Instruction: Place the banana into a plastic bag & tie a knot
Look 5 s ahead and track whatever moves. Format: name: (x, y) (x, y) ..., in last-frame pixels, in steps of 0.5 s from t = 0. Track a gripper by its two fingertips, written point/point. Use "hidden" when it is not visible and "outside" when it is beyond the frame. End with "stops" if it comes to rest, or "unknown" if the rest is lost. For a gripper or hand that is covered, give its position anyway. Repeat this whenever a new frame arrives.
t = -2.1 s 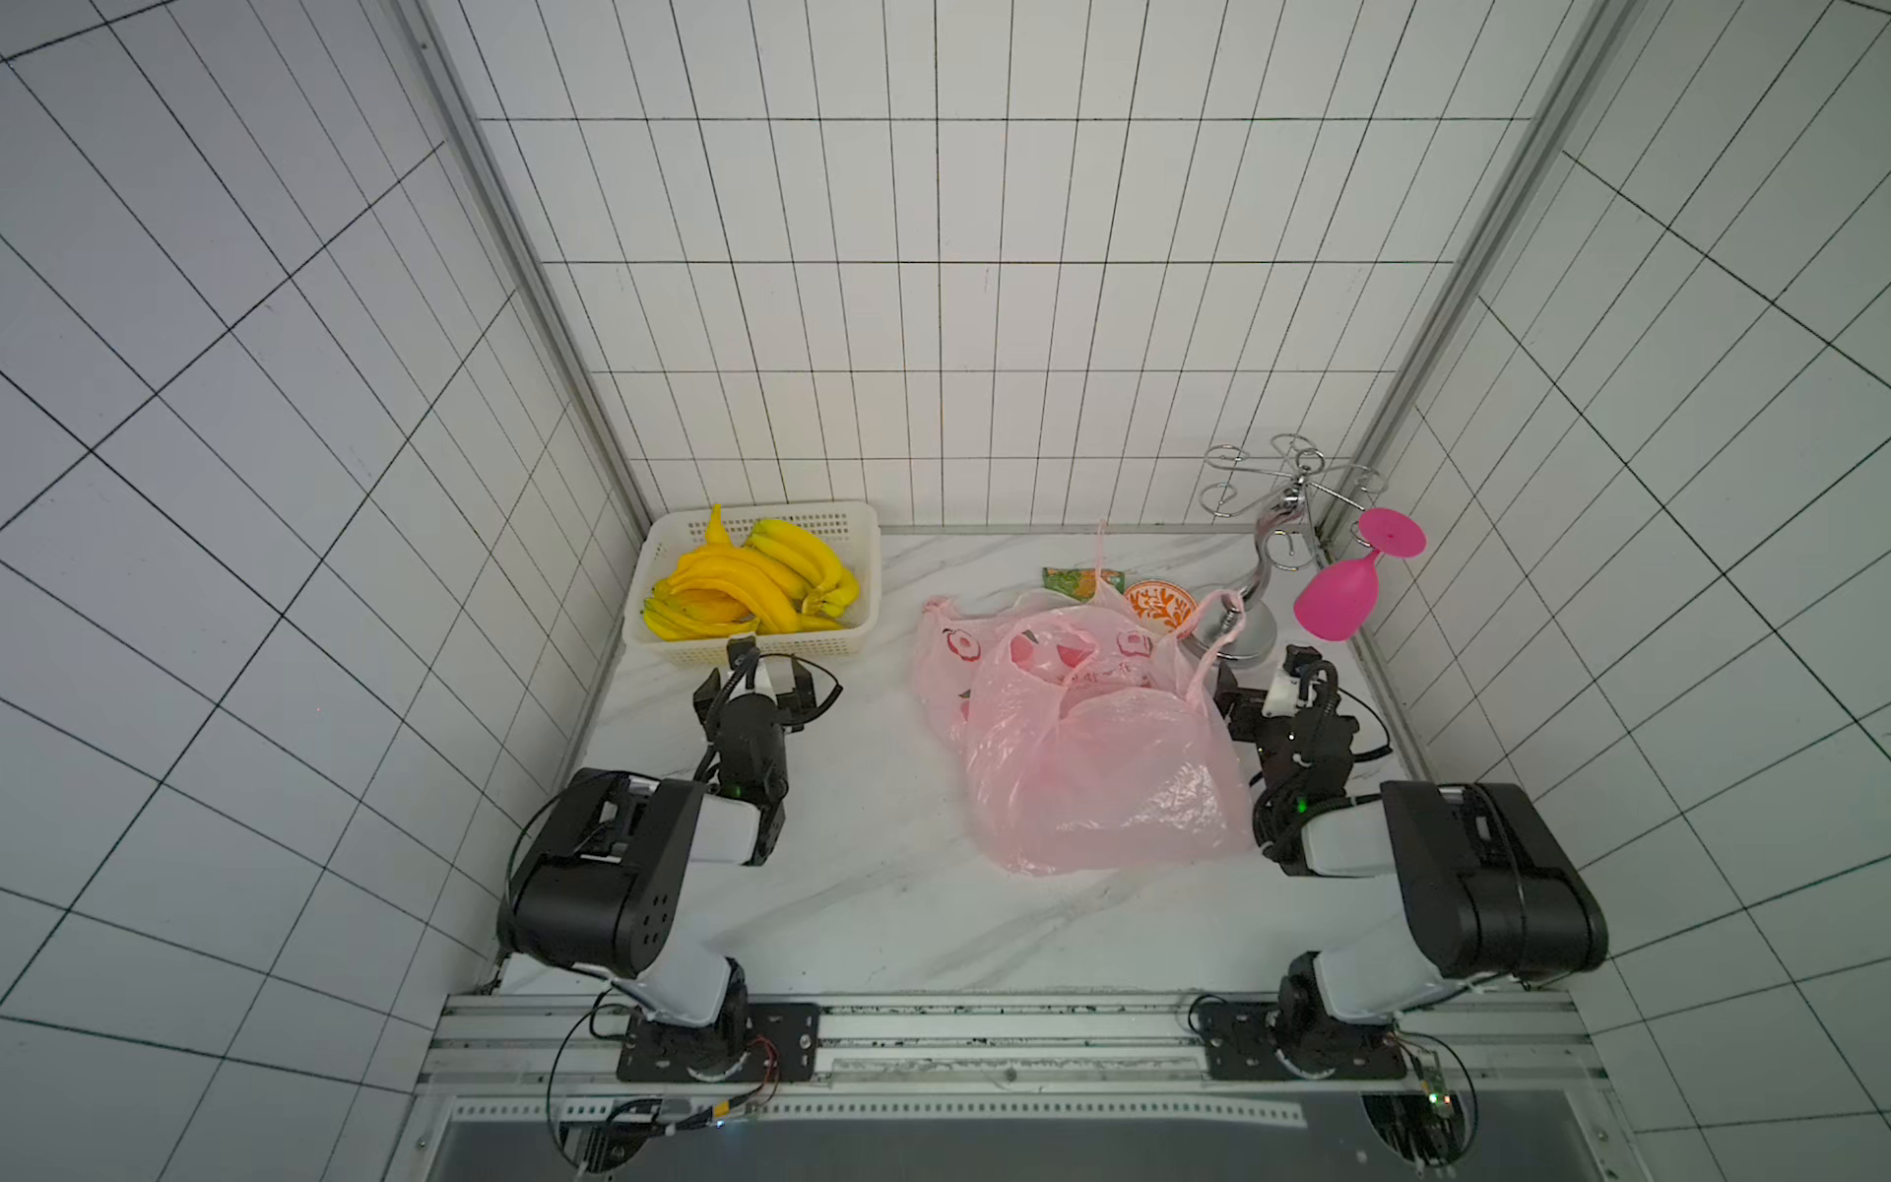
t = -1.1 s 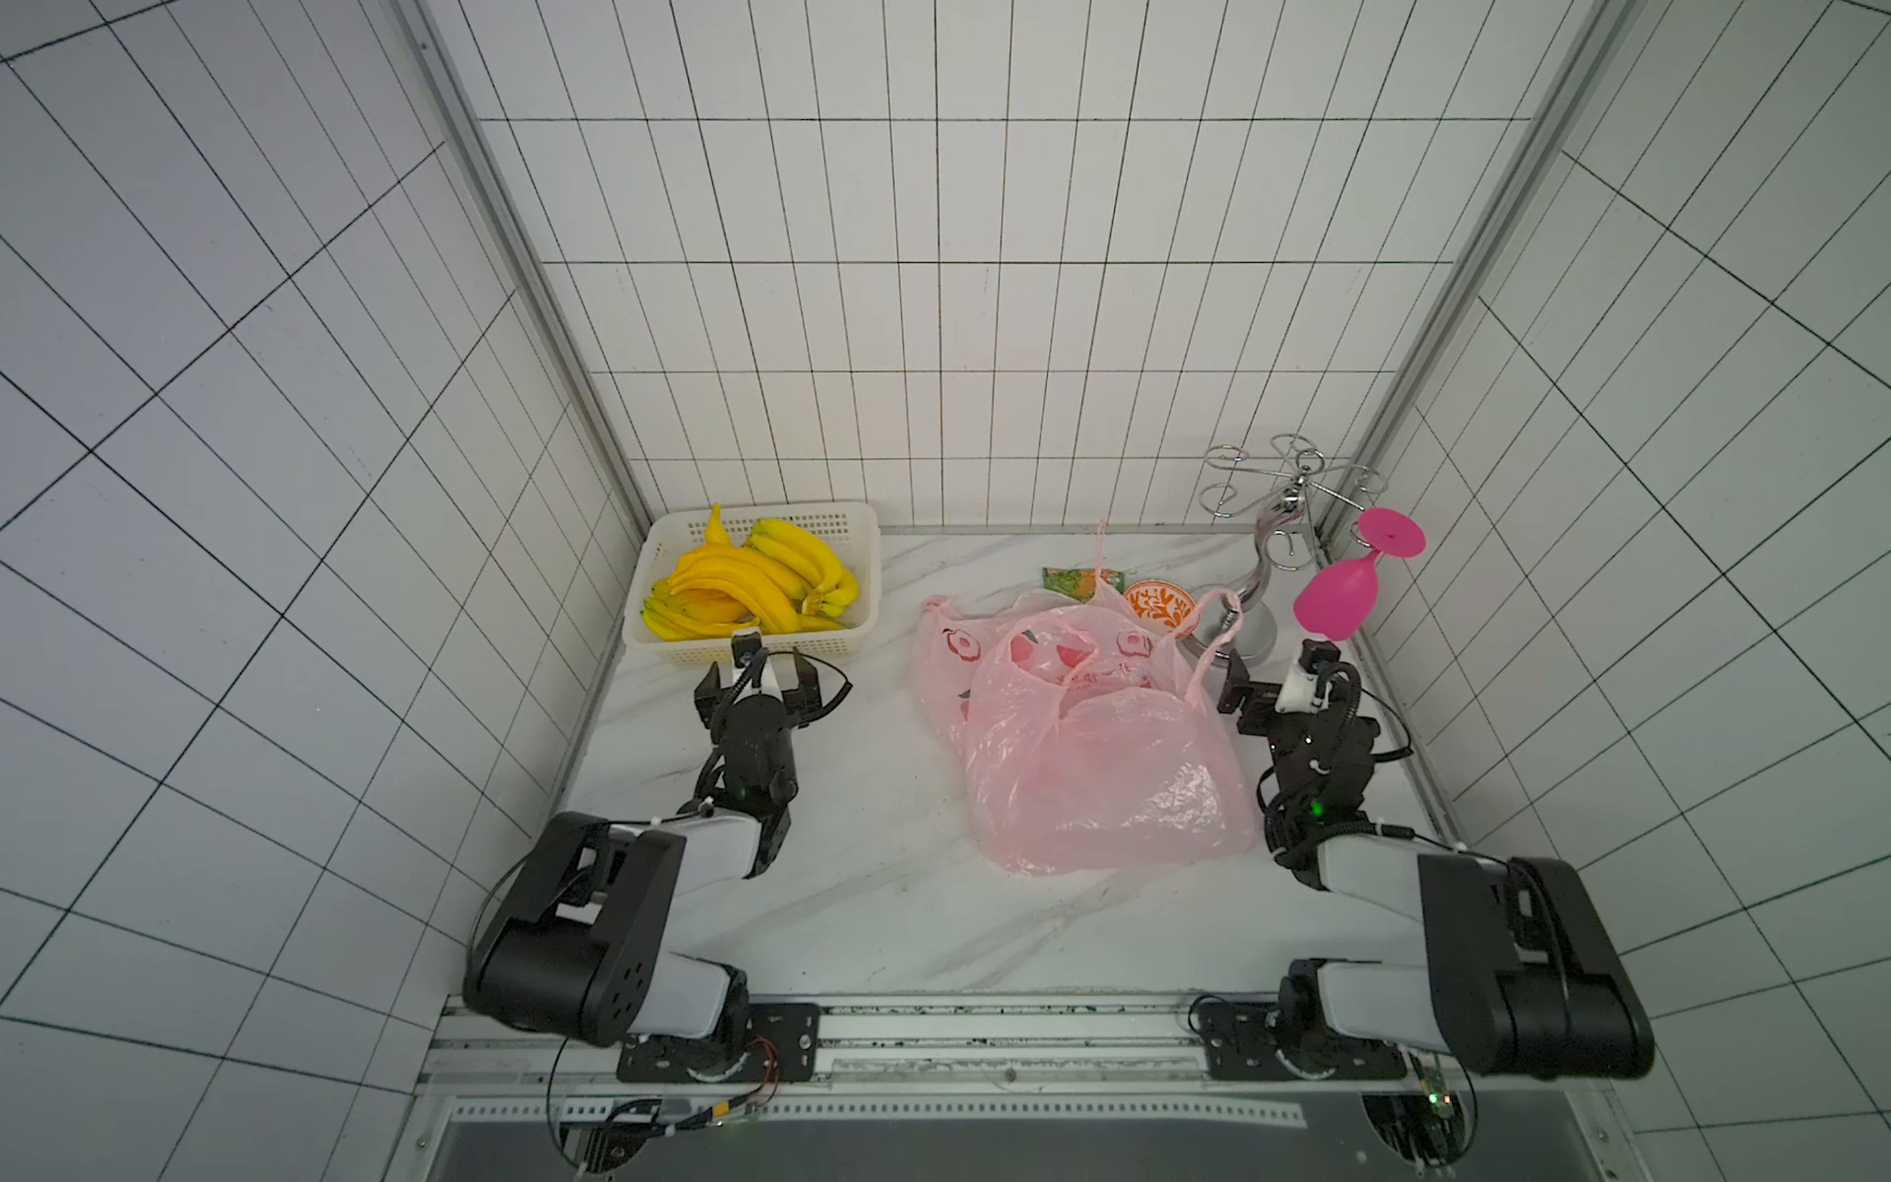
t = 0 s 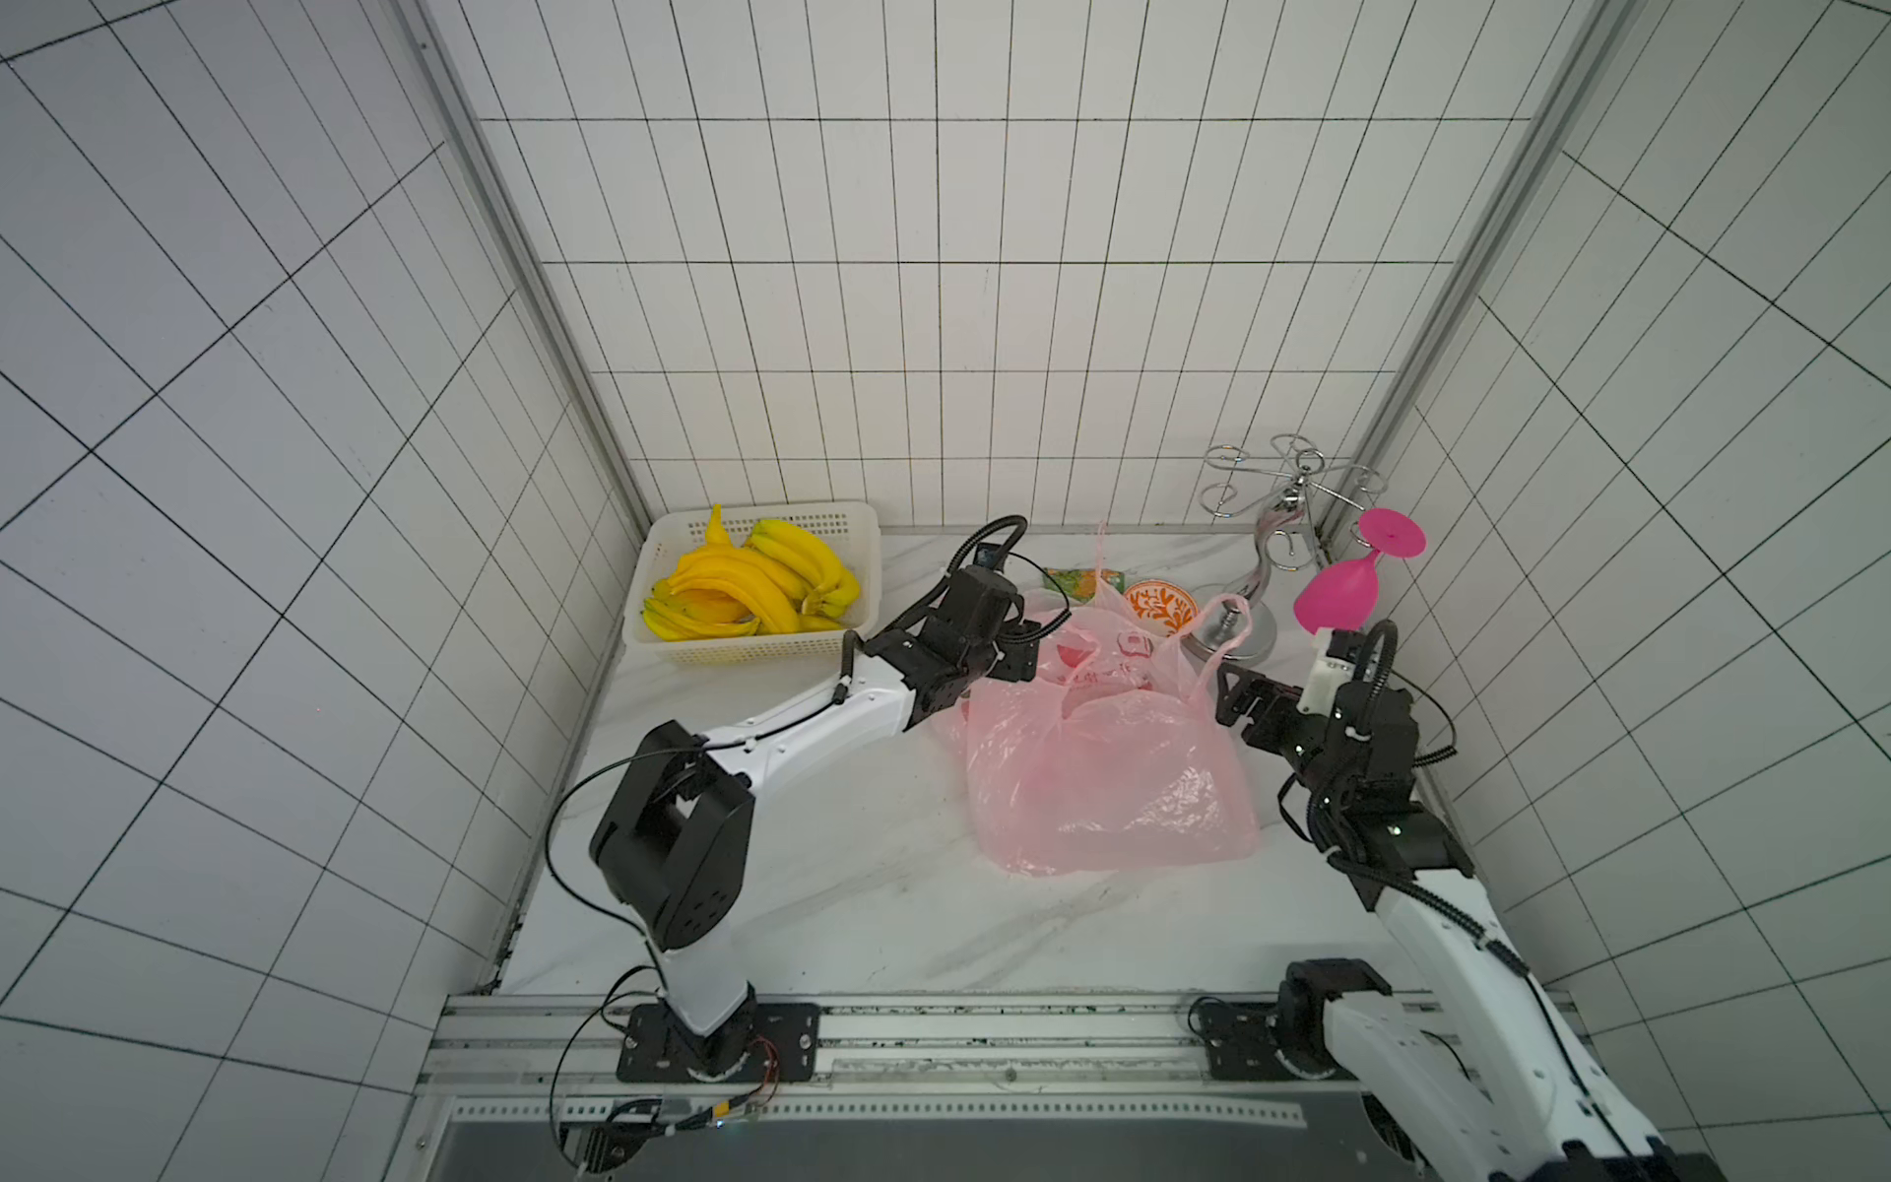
pink plastic bag: (1102, 745) (1111, 751) (1075, 751) (1046, 750) (1044, 749) (1045, 748) (1047, 743) (1089, 673) (1138, 613) (1081, 677) (1059, 677)
left gripper: (1019, 624)/(1052, 626) (1025, 656)/(1043, 662) (1029, 636)/(1038, 644) (1033, 623)/(1035, 631) (1041, 632)/(1042, 641) (1050, 640)/(1050, 649) (1054, 631)/(1054, 640) (1035, 537)/(1037, 548) (951, 470)/(971, 478) (774, 508)/(827, 499) (784, 530)/(844, 534)
right gripper: (1217, 712)/(1226, 665) (1200, 712)/(1202, 665) (1203, 655)/(1252, 617) (1197, 621)/(1281, 589) (1154, 684)/(1228, 640) (1139, 717)/(1191, 667) (1161, 706)/(1180, 665) (1193, 634)/(1207, 624) (1184, 573)/(1197, 565) (1078, 647)/(1087, 641) (1064, 642)/(1073, 636)

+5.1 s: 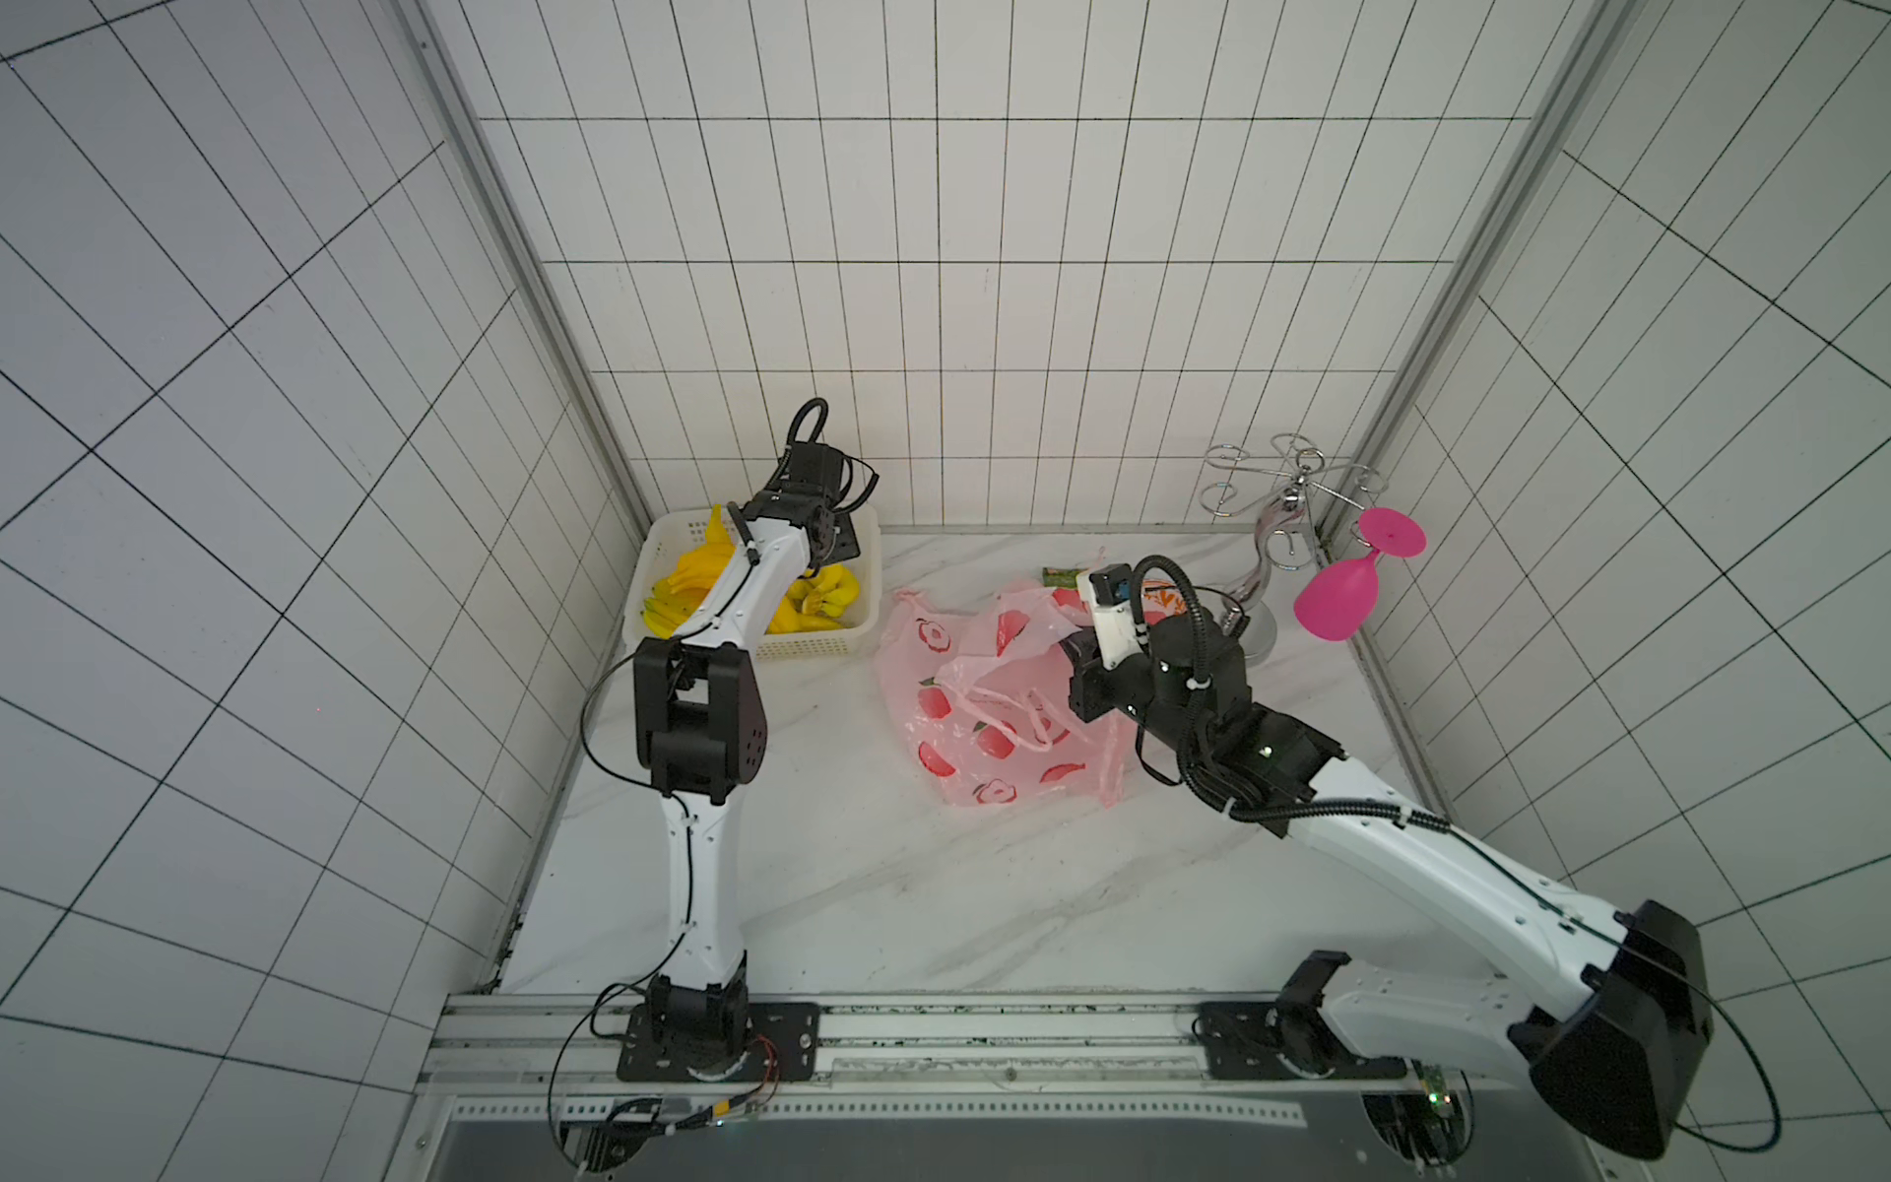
pink plastic bag: (1055, 677) (1055, 677) (1055, 677) (1055, 677) (1056, 669) (1057, 660) (1061, 654) (1066, 655) (1072, 655) (1081, 654) (1089, 657)
yellow banana bunch: (801, 564) (801, 565) (803, 562) (792, 502) (870, 561) (970, 652) (1000, 683) (1014, 687) (1033, 686) (1042, 677) (1062, 702)
left gripper: (786, 535)/(848, 541) (799, 561)/(854, 572) (815, 561)/(864, 576) (811, 502)/(861, 517) (874, 574)/(917, 587) (955, 681)/(988, 693) (976, 719)/(1006, 732) (989, 722)/(1018, 737) (1011, 720)/(1040, 735) (1028, 708)/(1055, 723) (1042, 720)/(1068, 734)
right gripper: (1061, 641)/(1070, 635) (1059, 641)/(1067, 635) (1055, 644)/(1064, 638) (1055, 644)/(1064, 638) (1053, 627)/(1062, 621) (1050, 606)/(1059, 600) (1058, 597)/(1067, 591) (1060, 602)/(1069, 596) (1048, 610)/(1057, 604) (1032, 618)/(1041, 612) (1018, 624)/(1027, 618)

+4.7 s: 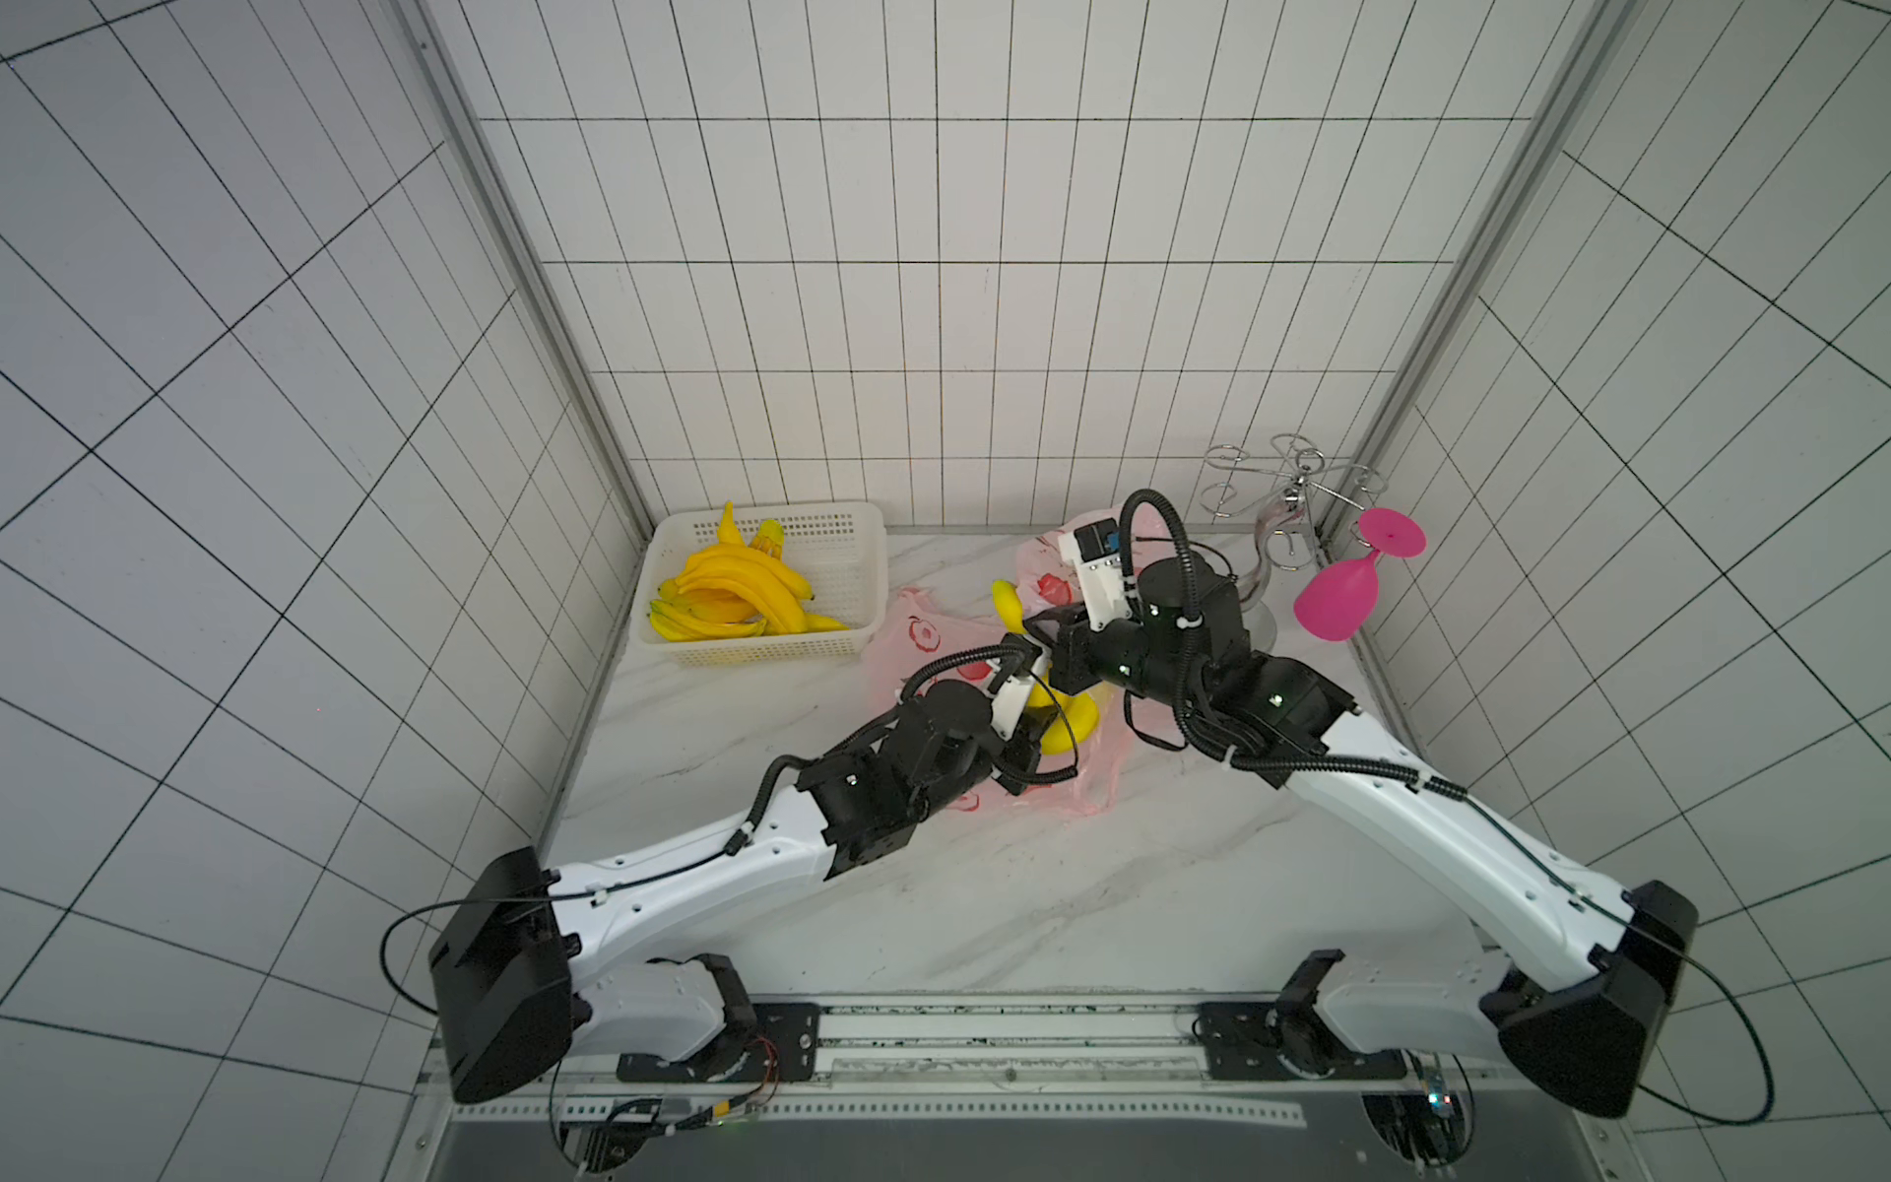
pink plastic bag: (1084, 653) (1092, 660) (1081, 674) (1055, 663) (1041, 644) (1055, 638) stops
yellow banana bunch: (1046, 674) (1073, 721) (1086, 738) (1055, 702) (1025, 658) stops
left gripper: (1034, 703)/(1061, 718) (1046, 730)/(1073, 745) (1051, 752)/(1077, 766) (1031, 717)/(1058, 730) (1019, 650)/(1044, 669) (977, 593)/(1008, 614) (840, 540)/(892, 538) (737, 548)/(814, 558) (723, 569)/(794, 582) stops
right gripper: (1025, 621)/(1034, 615) (1013, 625)/(1022, 620) (1024, 646)/(1031, 640) (1040, 665)/(1044, 659) (1052, 661)/(1055, 655) (1066, 635)/(1070, 629) (1086, 621)/(1092, 615) (1090, 618)/(1096, 612) (1088, 625)/(1094, 619) stops

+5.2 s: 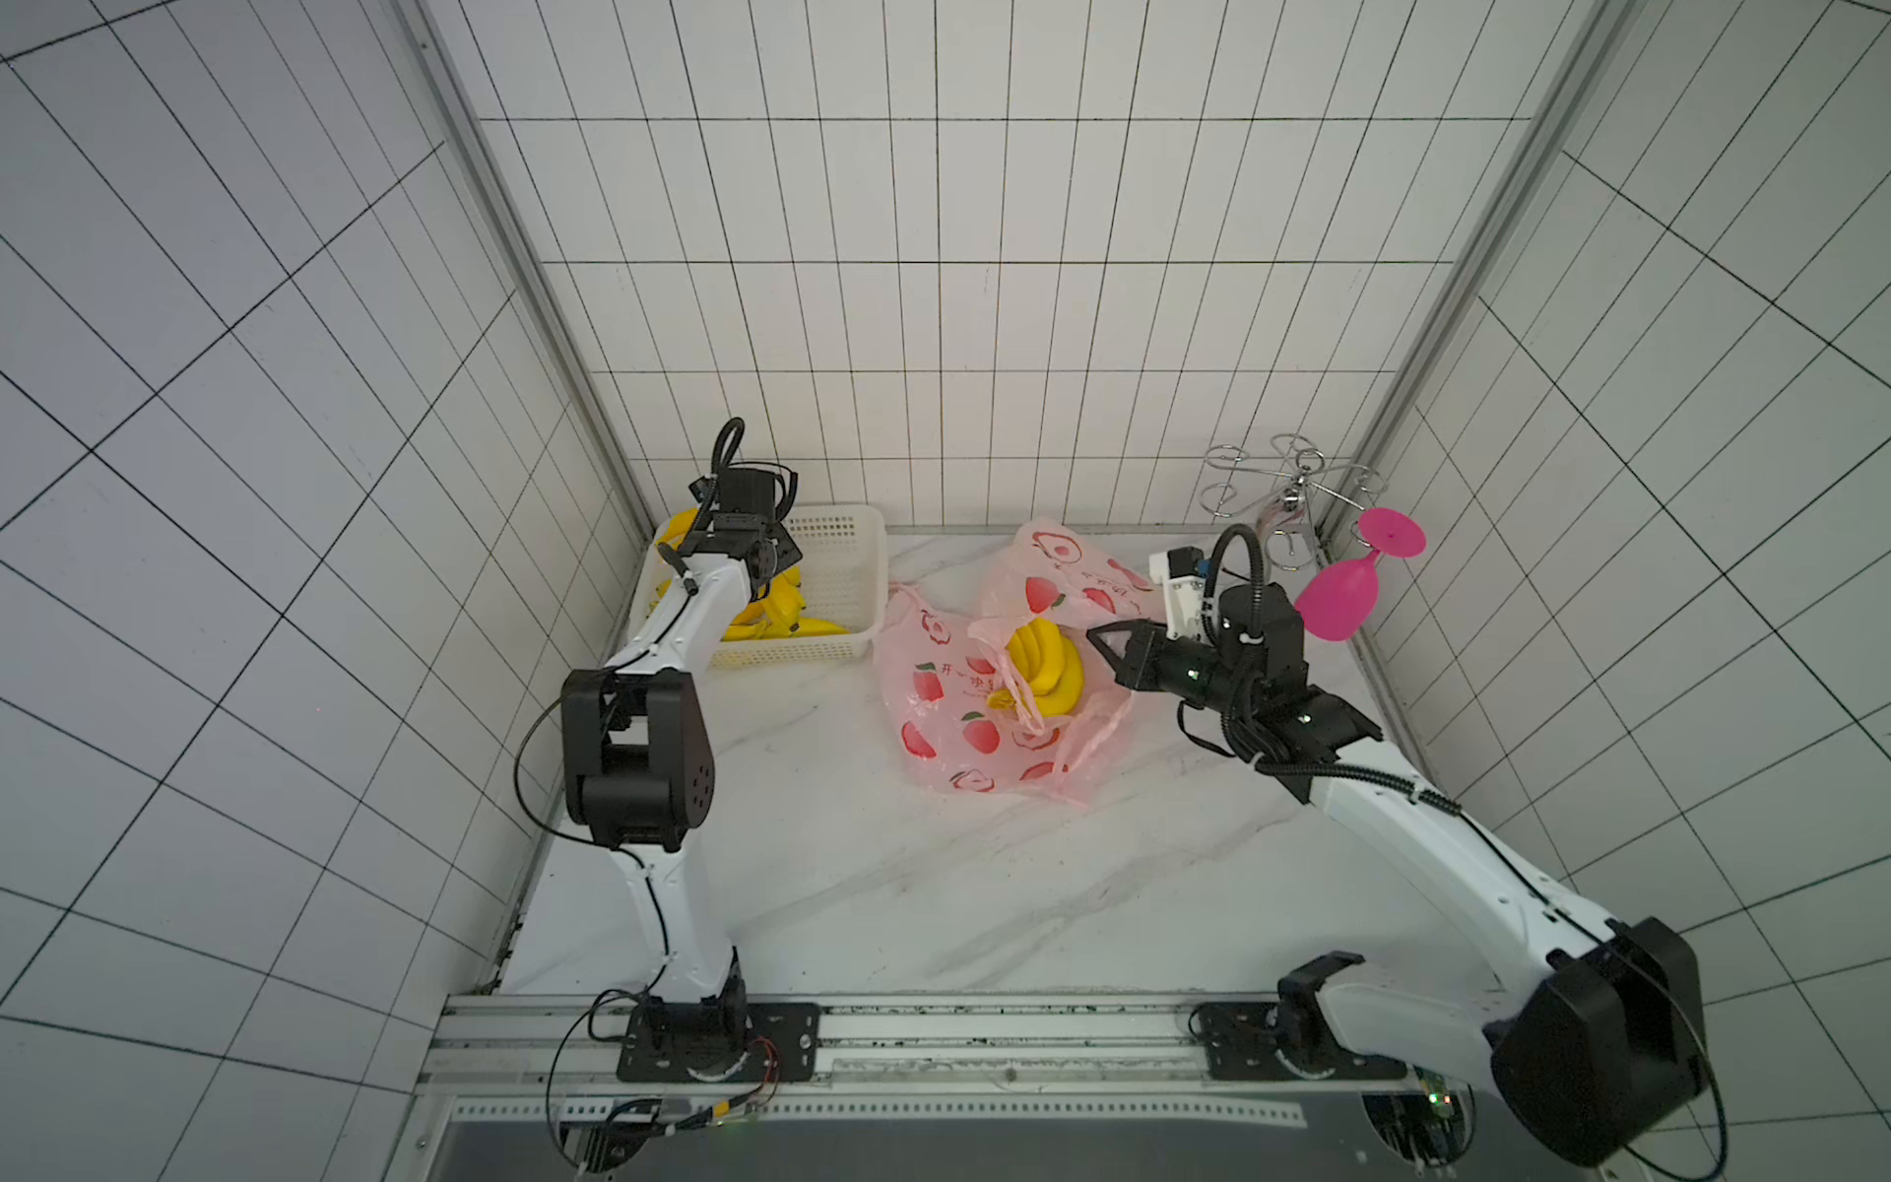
golden banana bunch: (730, 564) (781, 579) (966, 632) (1043, 705) (1073, 712) (1078, 681) (1075, 626) stops
left gripper: (730, 550)/(780, 561) (785, 559)/(831, 573) (974, 621)/(1003, 641) (1045, 720)/(1075, 735) (1073, 730)/(1099, 748) (1079, 671)/(1104, 691) (1067, 600)/(1087, 632) (1073, 570)/(1108, 597) (1031, 615)/(1061, 650) (829, 541)/(881, 559) (758, 547)/(819, 560)
right gripper: (1084, 635)/(1090, 629) (1088, 635)/(1094, 629) (1090, 631)/(1096, 625) (1090, 616)/(1096, 610) (1087, 621)/(1093, 615) (1092, 617)/(1098, 611) (1087, 629)/(1093, 624) (1117, 615)/(1123, 609) stops

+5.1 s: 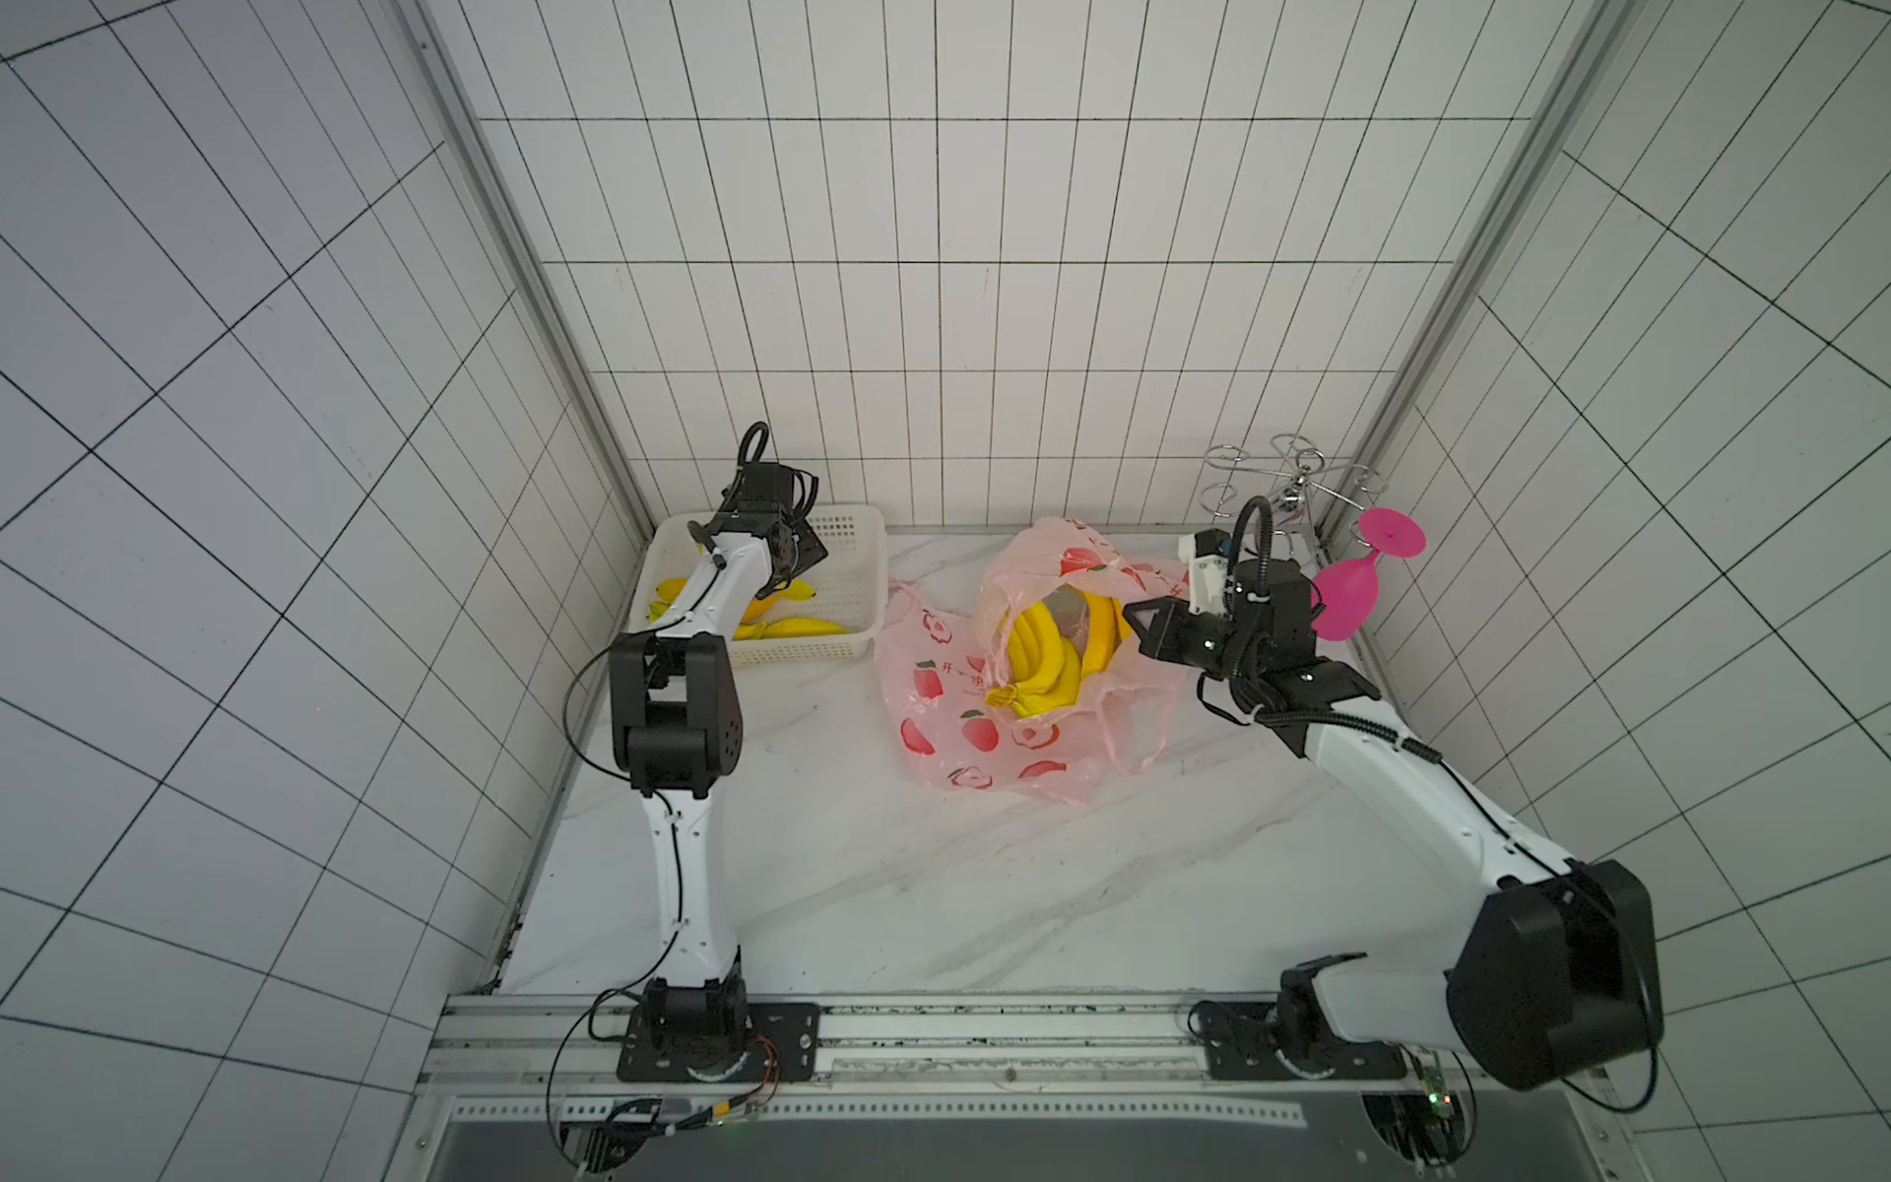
single yellow banana: (751, 570) (752, 563) (759, 538) (876, 559) (1054, 646) (1076, 656) (1069, 645) (1053, 646) (1046, 644) (1047, 649) (1051, 663)
left gripper: (751, 553)/(813, 564) (763, 567)/(803, 577) (778, 560)/(805, 569) (881, 606)/(904, 616) (1039, 720)/(1056, 733) (1066, 714)/(1081, 728) (1056, 669)/(1077, 683) (1025, 668)/(1058, 687) (976, 685)/(1007, 701) (964, 647)/(989, 663) (987, 609)/(1002, 620)

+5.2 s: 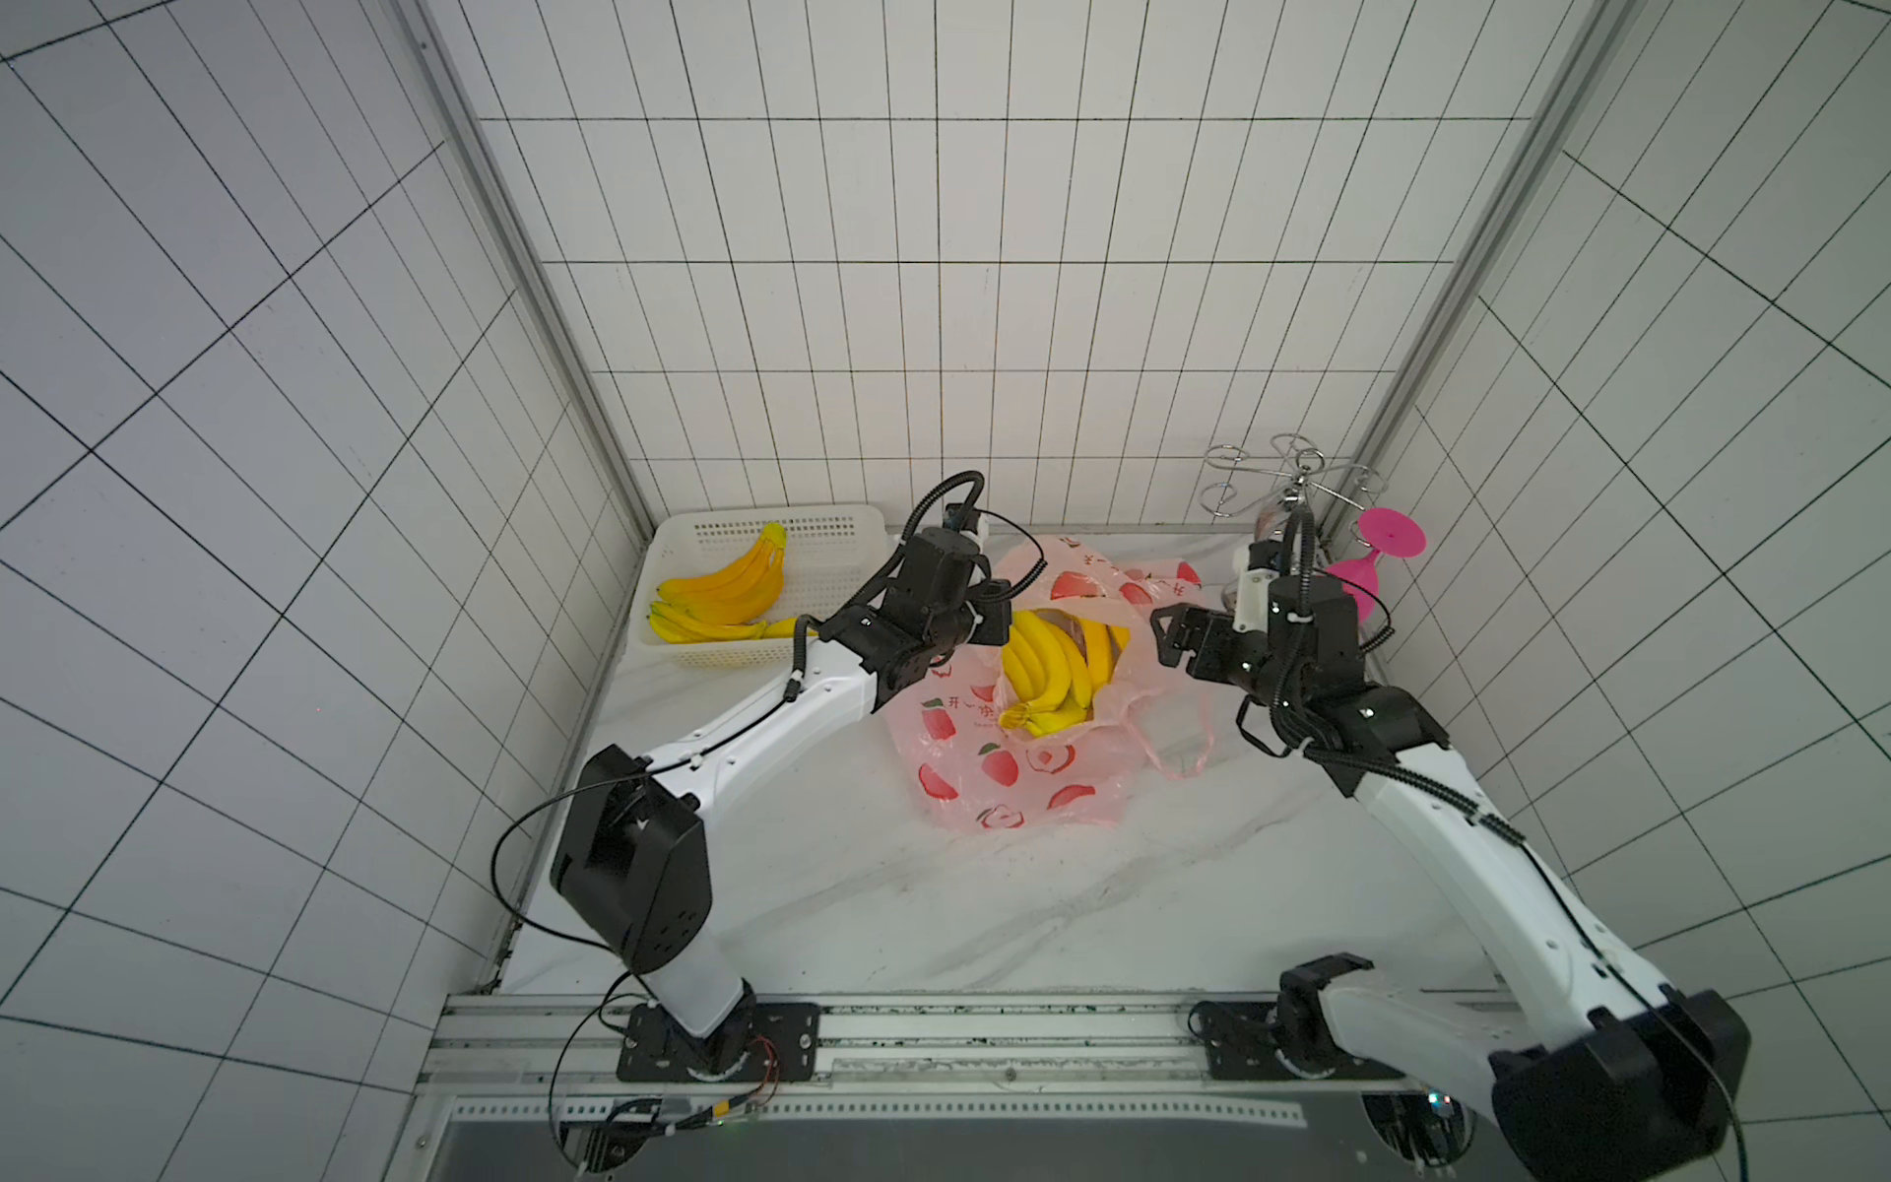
pink plastic bag: (1093, 653) (1097, 620) (1102, 588) (1096, 574) (1049, 635) (1052, 686) (1046, 677) (1037, 686) (1036, 692) stops
yellow banana bunch: (1040, 680) (1053, 651) (1065, 623) (1067, 614) (1022, 686) (1022, 751) (999, 709) (996, 709) (1003, 711) stops
golden banana bunch: (1087, 653) (1097, 635) (1106, 617) (1106, 615) (1063, 676) (1064, 739) (1037, 712) stops
single yellow banana: (1052, 668) (1066, 638) (1079, 609) (1083, 597) (1047, 656) (1049, 727) (1008, 694) (1004, 694) (1011, 698) stops
left gripper: (996, 594)/(1008, 603) (994, 538)/(1005, 547) (991, 482)/(1003, 491) (976, 447)/(987, 455) (906, 493)/(916, 502) (919, 591)/(931, 603) (931, 541)/(942, 547) (945, 553)/(957, 558) (957, 562)/(969, 569) (969, 572)/(980, 580) (978, 579)/(990, 588)
right gripper: (1152, 621)/(1158, 612) (1185, 577)/(1192, 566) (1218, 534)/(1226, 521) (1240, 504)/(1249, 490) (1221, 525)/(1228, 515) (1167, 556)/(1173, 550) (1217, 564)/(1276, 556) (1081, 632)/(1123, 582) (1039, 629)/(1077, 588) (997, 626)/(1032, 595) (963, 624)/(996, 600)

